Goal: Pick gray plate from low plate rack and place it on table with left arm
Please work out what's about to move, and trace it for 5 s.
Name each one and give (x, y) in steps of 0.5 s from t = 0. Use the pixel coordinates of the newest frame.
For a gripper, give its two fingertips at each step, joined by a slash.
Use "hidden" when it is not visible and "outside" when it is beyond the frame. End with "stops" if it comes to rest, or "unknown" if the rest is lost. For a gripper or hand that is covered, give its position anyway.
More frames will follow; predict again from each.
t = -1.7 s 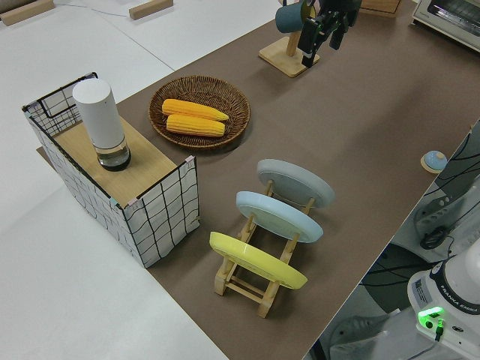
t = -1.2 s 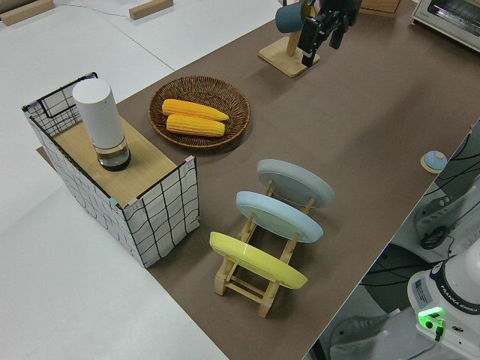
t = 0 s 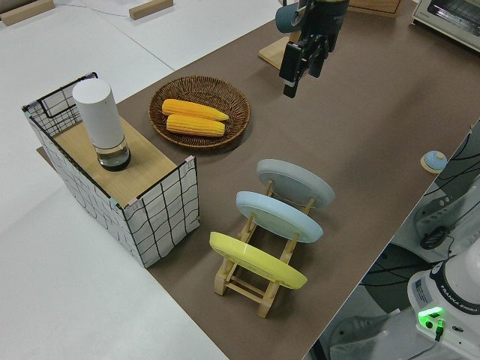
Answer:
gray plate: (295, 184) (295, 184) (295, 184) (295, 184) (296, 184) (297, 182) (297, 180) (303, 171) (310, 158) (317, 146) (336, 127)
robot's left gripper: (312, 76)/(290, 94) (312, 93)/(291, 115) (314, 112)/(294, 135) (314, 137)/(295, 161) (310, 155)/(291, 179) (307, 165)/(288, 189) (300, 177)/(293, 186) (297, 180)/(295, 182) (299, 174)/(297, 176) (316, 145)/(314, 147) (336, 123)/(335, 126)

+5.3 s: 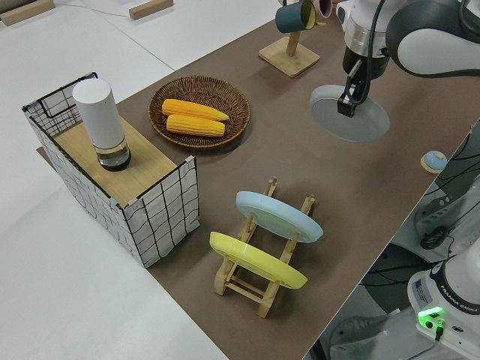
gray plate: (349, 114) (355, 124) (361, 134) (362, 141) (359, 145) (352, 151) (347, 156) (344, 160) stops
robot's left gripper: (348, 114)/(346, 117) (359, 115)/(357, 118) (357, 134)/(355, 137) (351, 149)/(349, 152) (349, 152)/(346, 155) (352, 146)/(336, 164) (346, 141)/(323, 164) (333, 127)/(310, 149) (329, 96)/(306, 117) (337, 69)/(312, 87) (336, 62)/(309, 75)

